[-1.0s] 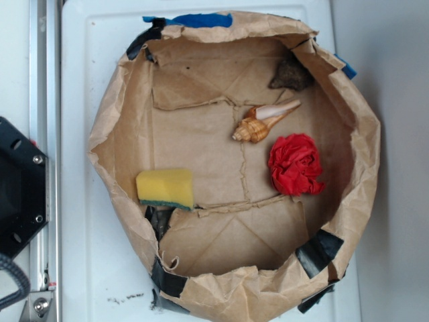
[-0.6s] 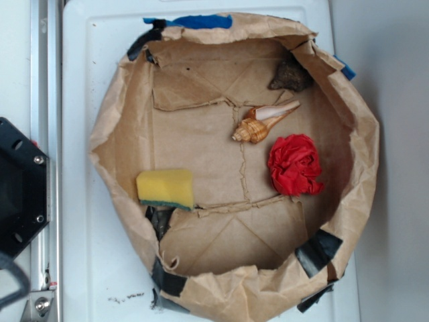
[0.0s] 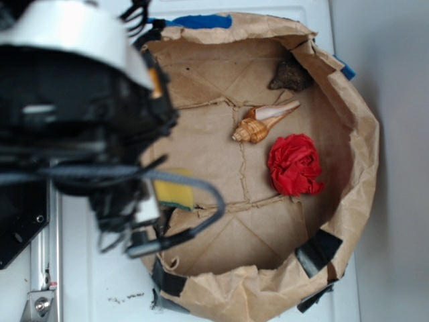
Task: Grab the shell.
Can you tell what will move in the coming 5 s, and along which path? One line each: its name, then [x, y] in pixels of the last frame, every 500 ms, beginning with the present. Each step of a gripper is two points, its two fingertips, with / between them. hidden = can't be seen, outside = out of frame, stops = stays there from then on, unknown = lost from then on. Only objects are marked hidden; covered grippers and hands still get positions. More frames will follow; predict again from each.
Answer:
black robot gripper: [127, 198]/[111, 114] [188, 179]/[169, 100] [200, 176]/[181, 97] [246, 171]/[231, 95] [269, 170]/[256, 96] [268, 164]/[256, 93] [261, 160]/[251, 93] [261, 158]/[253, 97] [261, 148]/[253, 95] [260, 142]/[256, 103] [256, 137]/[257, 113]

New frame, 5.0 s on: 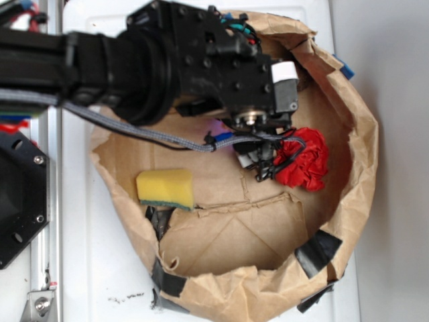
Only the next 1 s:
black robot gripper: [256, 137]/[257, 113] [244, 145]/[248, 119] [233, 154]/[238, 126]

